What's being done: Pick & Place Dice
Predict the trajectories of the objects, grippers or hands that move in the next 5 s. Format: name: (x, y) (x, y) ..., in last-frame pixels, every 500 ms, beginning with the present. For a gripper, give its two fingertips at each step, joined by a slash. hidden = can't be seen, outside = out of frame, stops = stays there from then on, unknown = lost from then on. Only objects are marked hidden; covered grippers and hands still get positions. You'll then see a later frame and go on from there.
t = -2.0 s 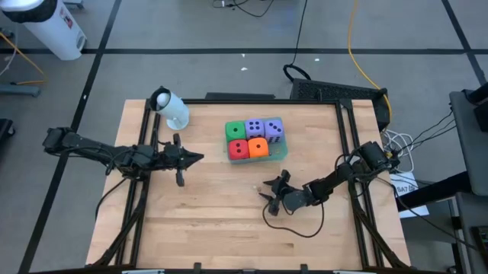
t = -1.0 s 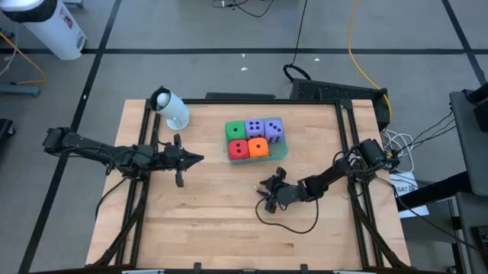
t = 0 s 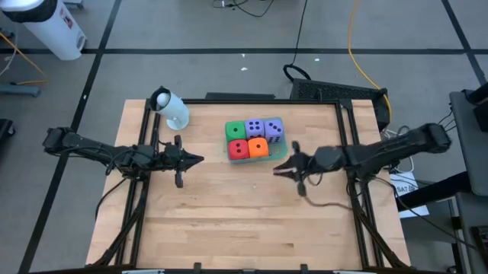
tiny pale die: (274, 171) (287, 163) (295, 153) (284, 141) (269, 146) (269, 147) (269, 147) (270, 146) stops
robot's left gripper: (204, 158)/(204, 158) (205, 162)/(205, 163) (205, 162)/(205, 162) (205, 162)/(205, 162) (205, 162)/(205, 162) (205, 162)/(205, 163) (205, 160)/(205, 161) (205, 160)/(205, 161) (205, 160)/(205, 161) (205, 161)/(205, 161) (220, 158)/(220, 158)
robot's right gripper: (273, 174)/(272, 171) (294, 152)/(295, 149) (296, 156)/(296, 154) (284, 140)/(285, 138) (274, 148)/(275, 141) (274, 148)/(277, 134) (274, 152)/(276, 139) (273, 146)/(273, 145) (270, 150)/(272, 139) (270, 148)/(271, 142) (265, 151)/(266, 135)

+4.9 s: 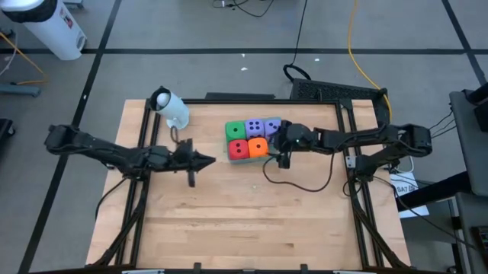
robot's left gripper: (215, 160)/(215, 160) (251, 153)/(251, 153) (274, 152)/(274, 152) (275, 147)/(275, 147) (273, 144)/(274, 144) (266, 146)/(266, 146) (226, 156)/(226, 156) (216, 160)/(216, 161) stops
robot's right gripper: (266, 152)/(268, 136) (268, 148)/(269, 132) (268, 147)/(270, 131) (272, 147)/(273, 131) (269, 148)/(271, 132) (273, 149)/(275, 134) (271, 179)/(270, 162) (258, 195)/(258, 181) (256, 193)/(258, 181) stops

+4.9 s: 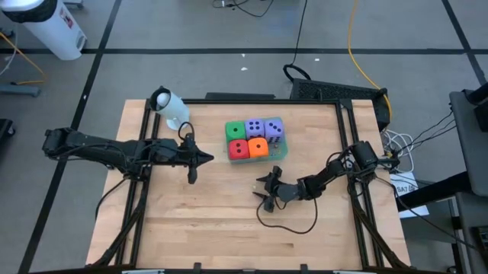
tiny yellowish die: (255, 186) (255, 186) (255, 186) (255, 187) (255, 188) (255, 188) (255, 187) (254, 185) (260, 172) (266, 156) (271, 146)
robot's right gripper: (252, 192)/(256, 180) (253, 190)/(255, 181) (253, 189)/(254, 183) (251, 189)/(251, 186) (250, 191)/(251, 186) (252, 194)/(254, 185) (252, 191)/(253, 186) (251, 189)/(252, 187) (266, 155)/(267, 153) (274, 145)/(276, 140) (273, 147)/(277, 137)

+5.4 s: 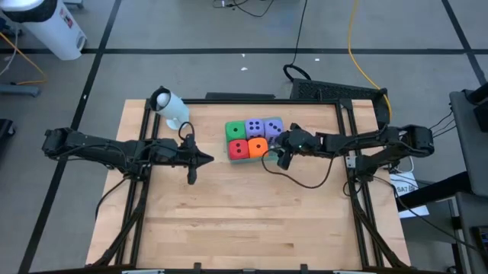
robot's left gripper: (214, 158)/(215, 159) (214, 159)/(215, 160) (217, 157)/(217, 158) (242, 155)/(242, 155) (264, 151)/(264, 151) (268, 147)/(268, 147) (268, 144)/(268, 144) (275, 149)/(275, 149) (276, 145)/(276, 145) (270, 143)/(270, 143) (229, 149)/(229, 149)
robot's right gripper: (270, 147)/(274, 139) (270, 149)/(273, 141) (271, 148)/(274, 138) (271, 147)/(273, 138) (268, 148)/(269, 138) (268, 146)/(270, 137) (268, 146)/(271, 137) (269, 146)/(272, 136) (271, 149)/(274, 139) (275, 152)/(278, 142) (281, 158)/(281, 148)

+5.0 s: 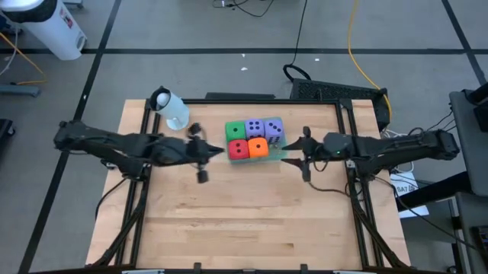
robot's left gripper: (229, 149)/(229, 149) (200, 151)/(200, 151) (188, 150)/(188, 150) (184, 149)/(184, 149) (188, 155)/(188, 155) stops
robot's right gripper: (281, 158)/(281, 148) (293, 157)/(292, 157) (303, 159)/(303, 159) (304, 158)/(304, 158) stops

